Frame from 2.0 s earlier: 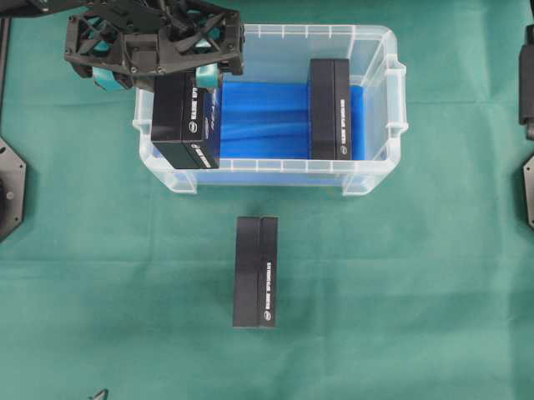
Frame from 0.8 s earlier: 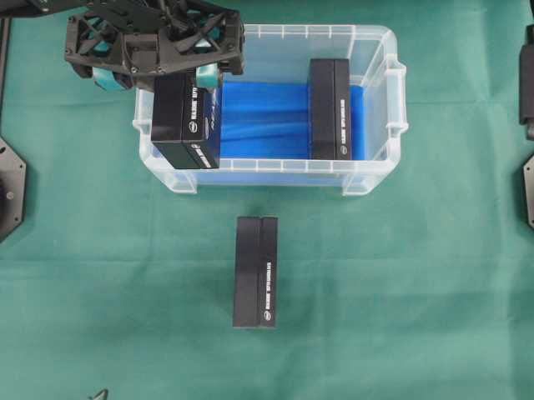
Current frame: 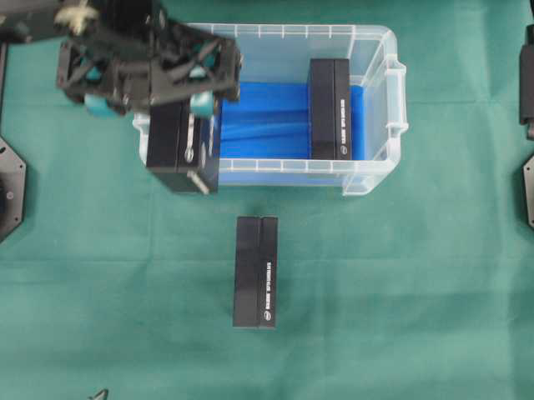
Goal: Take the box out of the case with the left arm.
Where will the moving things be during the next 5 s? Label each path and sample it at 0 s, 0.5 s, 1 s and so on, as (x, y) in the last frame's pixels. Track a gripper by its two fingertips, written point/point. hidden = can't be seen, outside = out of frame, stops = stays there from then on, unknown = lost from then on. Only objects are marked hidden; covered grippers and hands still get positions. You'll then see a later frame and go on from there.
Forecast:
black RealSense box: (184, 137) (170, 230) (161, 260) (155, 262) (161, 258) (175, 255) (179, 256) (183, 259) stops
robot's left gripper: (156, 107)/(202, 107) (139, 210)/(187, 212) (124, 265)/(172, 267) (125, 260)/(173, 261) (130, 255)/(174, 257) (146, 253)/(184, 254) (154, 256)/(190, 257) (156, 258)/(192, 259) (151, 264)/(204, 265) (144, 268)/(203, 269) (109, 252)/(178, 253)

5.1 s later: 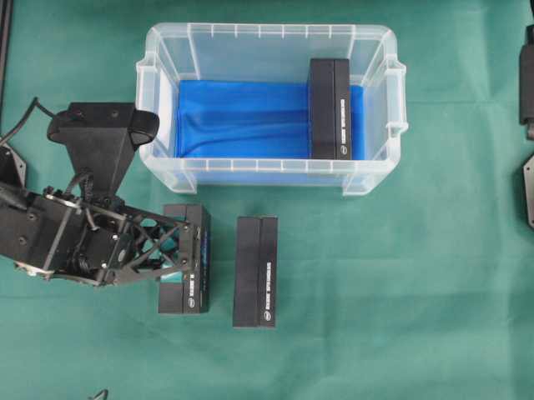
robot's left gripper: (101, 248)/(172, 250) (61, 244)/(132, 250) (30, 220)/(99, 224) (8, 133)/(76, 133) (4, 111)/(72, 110) (28, 111)/(94, 110) (127, 93)/(195, 93) (228, 85)/(297, 89) (288, 86)/(356, 89) (315, 102)/(380, 108) (314, 102)/(380, 107)

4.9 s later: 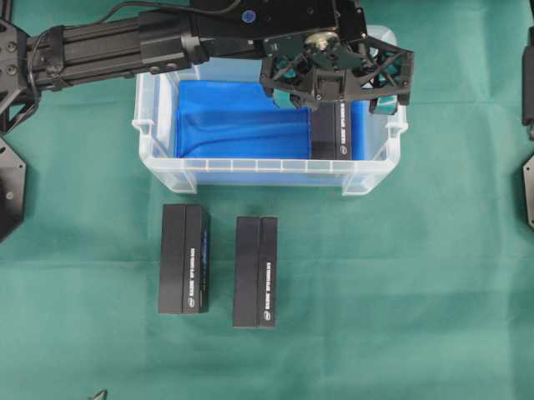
robot's left gripper: (315, 102)/(380, 108) (311, 103)/(377, 108) (311, 103)/(376, 108) (308, 105)/(372, 111) (304, 105)/(366, 110) (301, 108)/(360, 112) (302, 109)/(359, 113) (302, 110)/(359, 114) (313, 113)/(349, 115) (309, 115)/(345, 117) (304, 117)/(341, 119)

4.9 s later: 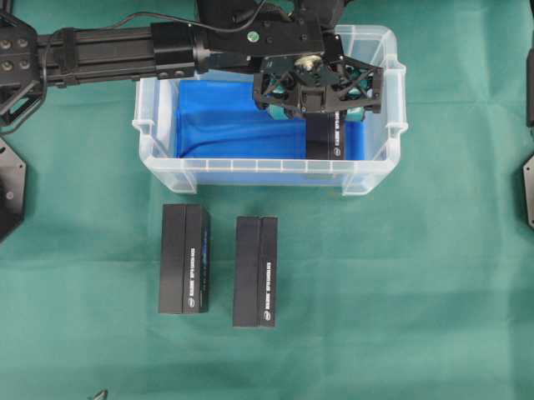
black RealSense box: (325, 113) (329, 109) (333, 101) (338, 92) (338, 94) (338, 95) (338, 95) (338, 97) (341, 148) (340, 215) (337, 262)
robot's left gripper: (305, 116)/(341, 119) (309, 111)/(347, 113) (317, 86)/(359, 88) (322, 68)/(367, 70) (321, 71)/(367, 72) (322, 71)/(367, 73) (321, 71)/(367, 73) (321, 72)/(367, 73) (323, 113)/(369, 117) (322, 199)/(370, 204) (315, 249)/(364, 254)

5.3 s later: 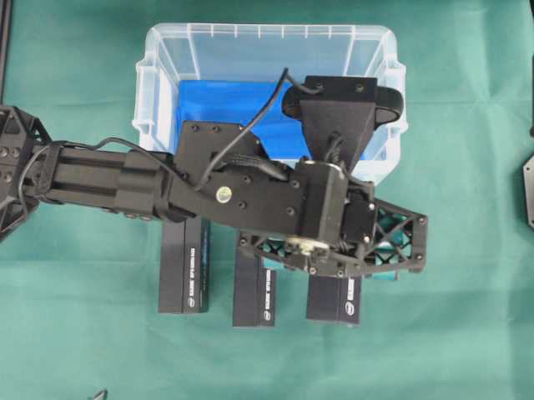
black RealSense box: (336, 263) (331, 262) (325, 260) (318, 259) (315, 260) (316, 263) (317, 266) (319, 267) (321, 268) stops
robot's left gripper: (316, 246)/(364, 251) (318, 252)/(361, 256) (299, 256)/(338, 258) (297, 257)/(335, 258) (297, 258)/(335, 259) (293, 263)/(331, 264) (301, 265)/(339, 267) (290, 264)/(349, 267) (296, 259)/(357, 260) (304, 254)/(371, 256) (292, 257)/(359, 261)

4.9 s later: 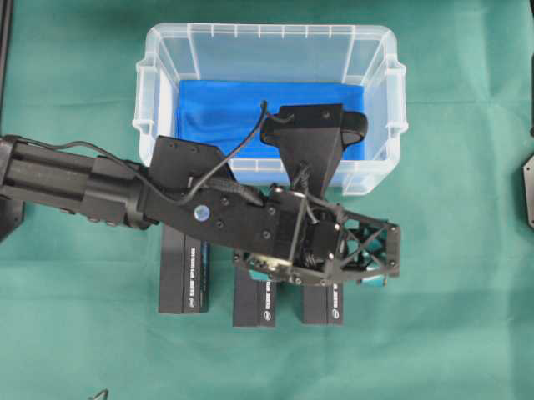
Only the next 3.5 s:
robot's left gripper: (298, 256)/(366, 259) (214, 256)/(282, 261) (76, 250)/(143, 251) (30, 241)/(95, 243) (35, 205)/(99, 202) (25, 127)/(86, 124) (23, 107)/(83, 104) (23, 107)/(83, 103)

